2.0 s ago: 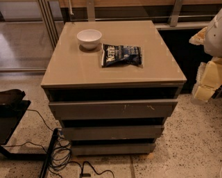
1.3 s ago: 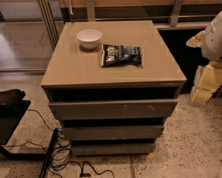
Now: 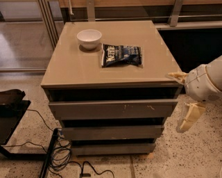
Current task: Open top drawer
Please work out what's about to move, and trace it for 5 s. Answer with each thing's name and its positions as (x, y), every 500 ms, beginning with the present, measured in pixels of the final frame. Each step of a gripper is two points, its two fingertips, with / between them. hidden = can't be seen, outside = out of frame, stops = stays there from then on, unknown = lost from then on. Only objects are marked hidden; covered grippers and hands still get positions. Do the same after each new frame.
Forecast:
robot gripper: (166, 75)/(179, 131) (155, 84)/(169, 136) (147, 93)/(159, 141) (145, 97)/(152, 144) (142, 99)/(144, 144) (141, 94)/(141, 136) (142, 89)/(141, 130) (142, 91)/(142, 131) (142, 92)/(142, 132) (141, 96)/(140, 123) (140, 99)/(138, 113)

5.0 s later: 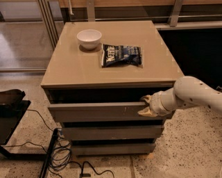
gray drawer: (113, 106) (113, 107) (113, 108) (113, 109) (113, 109) (113, 109) (113, 109) (113, 111) (113, 113) (113, 115) (113, 115)
robot gripper: (140, 99)/(138, 113) (140, 100)/(138, 112) (139, 102)/(138, 114) (139, 104)/(138, 115) (139, 104)/(138, 115) (139, 104)/(138, 116) (137, 104)/(137, 120) (138, 106)/(138, 119) (139, 111)/(139, 122) (140, 113)/(140, 125) (140, 114)/(140, 125)

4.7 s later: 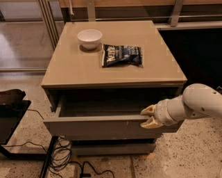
gray drawer: (113, 115) (113, 115) (113, 115) (113, 115) (113, 115) (112, 118) (112, 121) (112, 123) stops
robot gripper: (140, 113)/(140, 125) (140, 114)/(140, 125) (142, 112)/(141, 127) (143, 110)/(143, 130) (146, 109)/(145, 135) (147, 118)/(146, 132) (147, 123)/(147, 136) (148, 127)/(148, 140) (149, 131)/(149, 144) (151, 128)/(150, 145) (152, 125)/(150, 147)

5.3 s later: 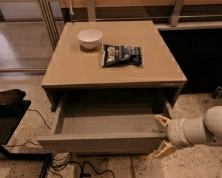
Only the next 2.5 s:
gray drawer: (112, 124) (112, 125) (112, 128) stops
robot gripper: (155, 116)/(153, 156) (156, 127)/(154, 153) (155, 137)/(155, 151) (156, 138)/(156, 152) (156, 138)/(156, 152) (156, 137)/(157, 158)

